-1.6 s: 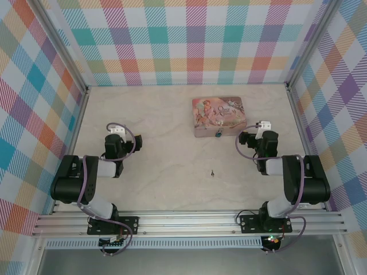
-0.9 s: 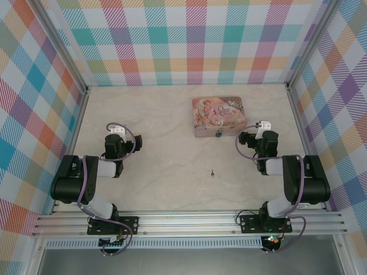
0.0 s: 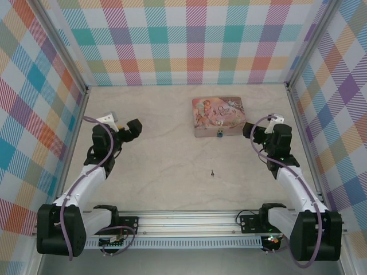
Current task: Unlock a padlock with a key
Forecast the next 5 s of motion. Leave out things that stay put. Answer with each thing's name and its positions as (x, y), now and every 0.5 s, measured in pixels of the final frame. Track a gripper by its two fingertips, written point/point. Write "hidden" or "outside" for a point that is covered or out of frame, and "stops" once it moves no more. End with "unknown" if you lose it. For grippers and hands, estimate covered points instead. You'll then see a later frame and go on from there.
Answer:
pink illustrated tin box: (219, 117) (219, 117) (219, 117) (216, 119) (212, 121) (201, 129) (190, 136) (185, 132) stops
small teal padlock: (219, 133) (219, 133) (219, 133) (216, 136) (212, 138) (202, 147) (194, 154) (181, 151) stops
robot's left gripper: (119, 124)/(136, 118) (156, 131)/(171, 127) (182, 120)/(194, 116) (192, 116)/(203, 112) (191, 118)/(202, 115) (176, 130)/(188, 127) (164, 139)/(176, 135) (159, 130)/(171, 125) (148, 124)/(164, 118) (136, 135)/(152, 130) (135, 136)/(151, 130)
robot's right gripper: (251, 122)/(270, 126) (245, 123)/(262, 130) (243, 116)/(256, 125) (235, 112)/(246, 119) (231, 115)/(242, 120) (217, 126)/(228, 129) (206, 132)/(217, 134) (199, 137)/(211, 137) (207, 140)/(221, 140) (209, 171)/(220, 169) (212, 170)/(219, 169)

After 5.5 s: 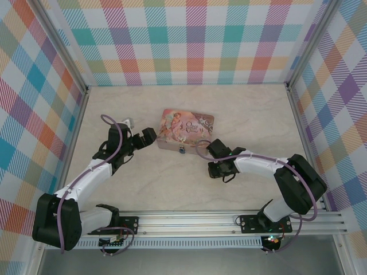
small metal key: hidden hidden hidden (201, 149) (198, 144) (200, 142) (203, 141) (202, 142) (198, 136) stops
robot's left gripper: (135, 136)/(151, 130) (134, 136)/(151, 130) (137, 133)/(152, 129) (165, 128)/(173, 128) (186, 130)/(193, 131) (195, 133)/(199, 134) (195, 132)/(195, 132) (197, 123)/(197, 123) (198, 125)/(198, 125) stops
robot's right gripper: (213, 171)/(218, 170) (212, 173)/(214, 173) (213, 174)/(213, 174) (204, 145)/(204, 145) (201, 140)/(201, 140) (198, 140)/(198, 140) (199, 141)/(201, 140) (205, 138)/(208, 134) (200, 133)/(201, 129) (196, 134)/(197, 132) (198, 133)/(198, 132)

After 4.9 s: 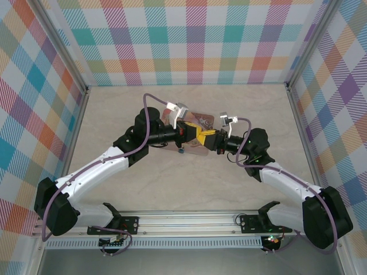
small metal key: (197, 137) (197, 138) (195, 138) (192, 137) (193, 133) (193, 131) (194, 131) (194, 131) (193, 130) (194, 137) (195, 146)
robot's left gripper: (199, 125)/(199, 125) (199, 125)/(199, 125) (171, 123)/(183, 127) (166, 151)/(179, 152) (172, 146)/(185, 148) (173, 146)/(185, 148) (178, 144)/(187, 145) (181, 144)/(187, 144) (182, 143)/(187, 143) (182, 142)/(185, 142) (183, 141)/(185, 140)
robot's right gripper: (198, 133)/(198, 132) (199, 133)/(199, 133) (199, 140)/(199, 140) (195, 137)/(195, 137) (195, 128)/(196, 128) (196, 130)/(196, 130) (196, 130)/(196, 130) (196, 130)/(196, 130) (196, 129)/(196, 129) (195, 130)/(195, 130) (199, 133)/(199, 133)

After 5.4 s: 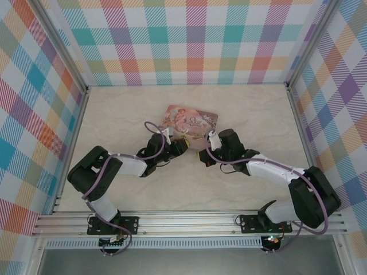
small metal key: (196, 152) (197, 151) (195, 149) (193, 147) stops
robot's right gripper: (200, 152)/(200, 152) (199, 155)/(199, 155) (197, 149)/(197, 149) (196, 149)/(196, 149) (194, 148)/(195, 148) (194, 145)/(194, 145) stops

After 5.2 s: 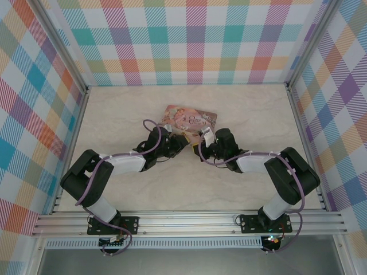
small metal key: (192, 144) (190, 143) (191, 144) (191, 152) (190, 152) (189, 152) (189, 152) (188, 152) (189, 151) hidden hidden
robot's left gripper: (187, 140)/(188, 139) (188, 139)/(189, 138) (188, 142)/(190, 139) (179, 149)/(187, 142) (180, 146)/(186, 140) (184, 150)/(188, 145) (186, 148)/(188, 145) (186, 147)/(187, 146) (187, 146)/(187, 146) stops
robot's right gripper: (193, 144)/(193, 144) (192, 142)/(192, 142) (192, 144)/(192, 144) (192, 151)/(192, 151) (190, 151)/(191, 151) (190, 152)/(190, 152) (190, 152)/(190, 152) (190, 152)/(190, 152) (190, 152)/(193, 152) (196, 150)/(204, 147) (196, 158)/(203, 150)

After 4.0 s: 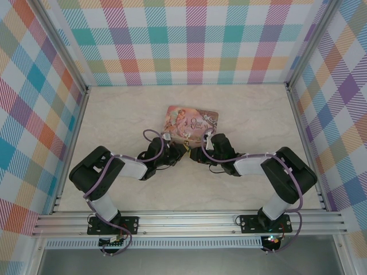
robot's right gripper: (190, 152)/(193, 152) (196, 150)/(204, 147) (196, 158)/(204, 150) (191, 155)/(195, 148) (191, 151)/(194, 146) (194, 149)/(196, 147) (193, 150)/(195, 147) (192, 150)/(193, 149) (190, 151)/(191, 151) (190, 154)/(196, 150) (194, 150)/(200, 148)

